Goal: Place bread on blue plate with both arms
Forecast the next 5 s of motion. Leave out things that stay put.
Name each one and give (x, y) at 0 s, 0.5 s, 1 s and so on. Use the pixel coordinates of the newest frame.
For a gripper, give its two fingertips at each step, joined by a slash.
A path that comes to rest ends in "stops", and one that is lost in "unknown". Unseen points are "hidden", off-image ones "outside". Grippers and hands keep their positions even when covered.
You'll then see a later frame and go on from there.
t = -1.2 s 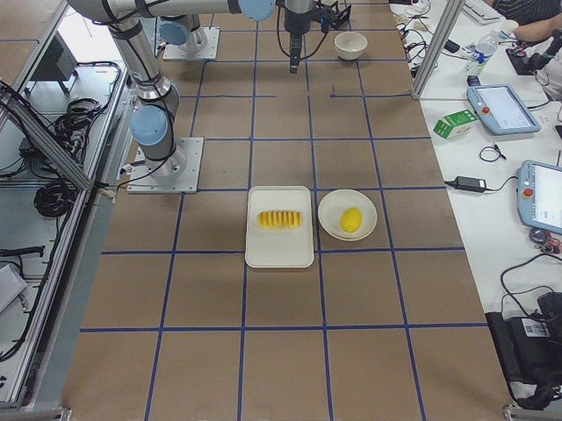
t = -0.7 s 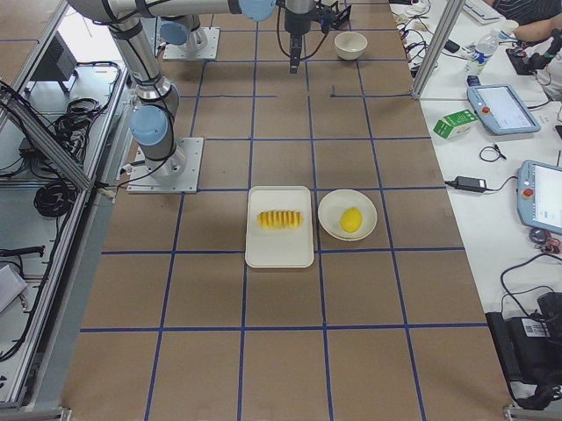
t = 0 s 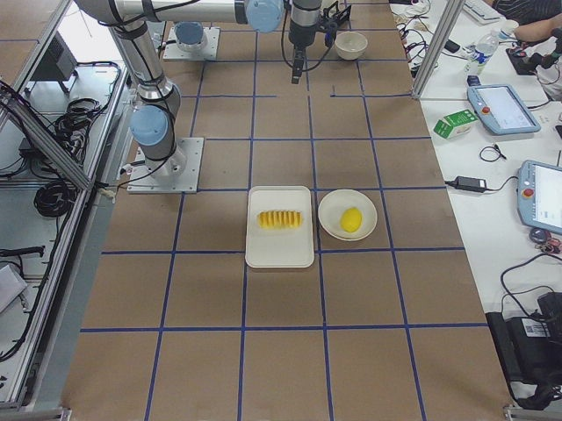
ridged yellow bread: (280, 219) (280, 219) (280, 219) (280, 219) (280, 219) (280, 219) (280, 219) (283, 213) (291, 193) (298, 172) (299, 134)
blue plate: hidden hidden hidden (294, 1) (294, 1) (294, 1) hidden hidden hidden (300, 27) (303, 54)
right gripper: (295, 83)/(295, 79) (293, 127)/(293, 122) (290, 171)/(291, 165) (287, 207)/(288, 200) (285, 216)/(285, 208) (282, 226)/(283, 217) (281, 226)/(281, 218) (283, 218)/(284, 210) (290, 198)/(291, 191) (297, 176)/(298, 169) (297, 138)/(298, 132)
left gripper: outside outside outside outside outside outside outside outside outside (291, 14)/(289, 15) (295, 41)/(294, 43)

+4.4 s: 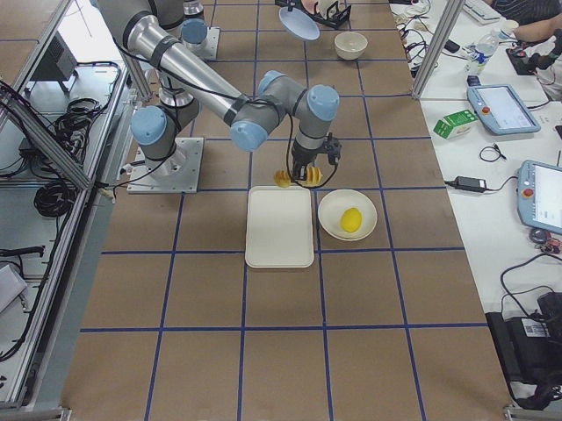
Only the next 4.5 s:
ridged yellow bread: (298, 176) (298, 138) (299, 100) (299, 86) (299, 85) (299, 83) (298, 86) stops
blue plate: (299, 24) (303, 51) (307, 78) (305, 90) stops
right gripper: (297, 180)/(298, 174) (297, 142)/(298, 136) (298, 104)/(298, 99) (298, 90)/(298, 85) (298, 88)/(298, 83) (298, 86)/(298, 82) (297, 89)/(297, 84) (298, 90)/(298, 85) (300, 91)/(300, 85) (295, 92)/(296, 86)
left gripper: (291, 11)/(288, 12) (295, 38)/(293, 40) (299, 65)/(298, 68) (299, 76)/(299, 80) stops

